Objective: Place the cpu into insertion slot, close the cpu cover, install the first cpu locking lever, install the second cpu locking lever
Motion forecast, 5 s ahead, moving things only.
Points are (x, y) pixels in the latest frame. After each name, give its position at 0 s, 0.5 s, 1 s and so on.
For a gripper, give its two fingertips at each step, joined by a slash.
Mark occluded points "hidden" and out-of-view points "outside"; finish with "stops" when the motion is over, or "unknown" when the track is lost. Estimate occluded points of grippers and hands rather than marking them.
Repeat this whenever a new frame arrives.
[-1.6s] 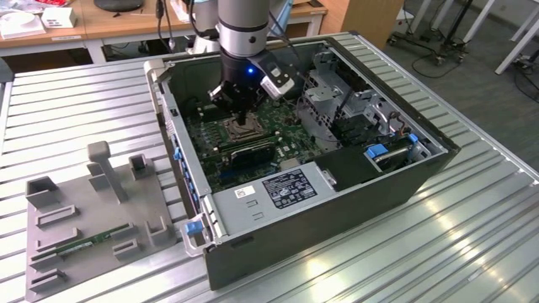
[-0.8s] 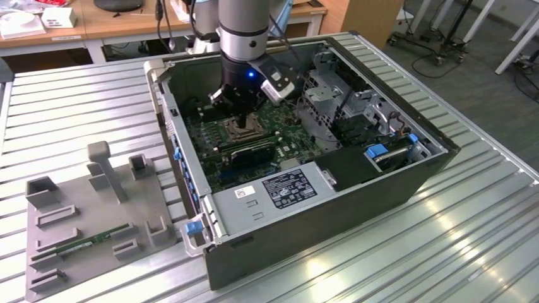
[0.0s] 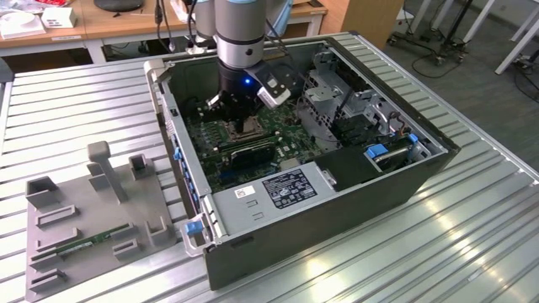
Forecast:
gripper: (240, 133)/(239, 133) (238, 136)/(238, 137) (237, 140)/(237, 140) stops

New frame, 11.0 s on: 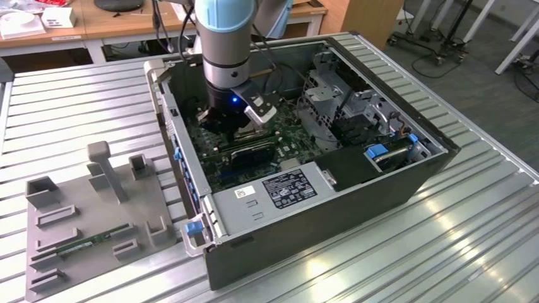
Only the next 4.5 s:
gripper: (232, 142)/(231, 142) (232, 139)/(231, 139) (232, 137)/(232, 137) (239, 135)/(238, 135) (246, 133)/(246, 133) (249, 131)/(248, 131) (247, 128)/(247, 128) (246, 125)/(246, 125) (246, 122)/(246, 122) (246, 120)/(246, 120)

